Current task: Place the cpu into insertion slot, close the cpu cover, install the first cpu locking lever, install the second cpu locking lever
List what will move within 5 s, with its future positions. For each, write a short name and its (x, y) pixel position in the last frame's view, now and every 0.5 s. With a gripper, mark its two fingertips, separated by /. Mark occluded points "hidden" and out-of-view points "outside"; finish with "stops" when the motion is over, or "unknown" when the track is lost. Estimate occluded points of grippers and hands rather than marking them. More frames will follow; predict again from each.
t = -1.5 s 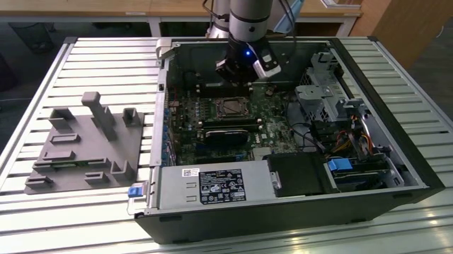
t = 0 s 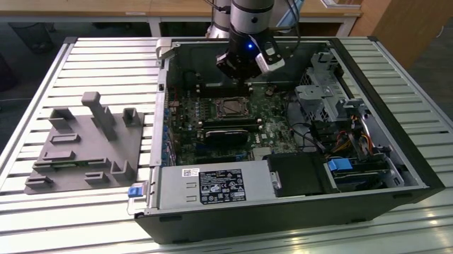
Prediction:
gripper: (240, 93)/(240, 93) (241, 95)/(240, 96) (241, 97)/(241, 97) (242, 98)/(241, 98) (242, 99)/(241, 99) (242, 100)/(241, 100) (242, 101)/(242, 101) (242, 103)/(242, 103) (243, 107)/(242, 107) (243, 112)/(242, 112) (242, 114)/(241, 114)

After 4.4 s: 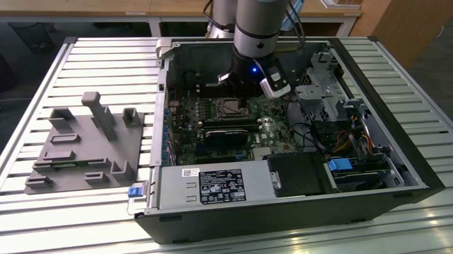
gripper: (243, 111)/(242, 111) (243, 114)/(242, 114) (239, 115)/(238, 115) (233, 116)/(233, 116) (228, 118)/(228, 118) (228, 121)/(227, 121) (226, 121)/(225, 121) (224, 121)/(223, 121) stops

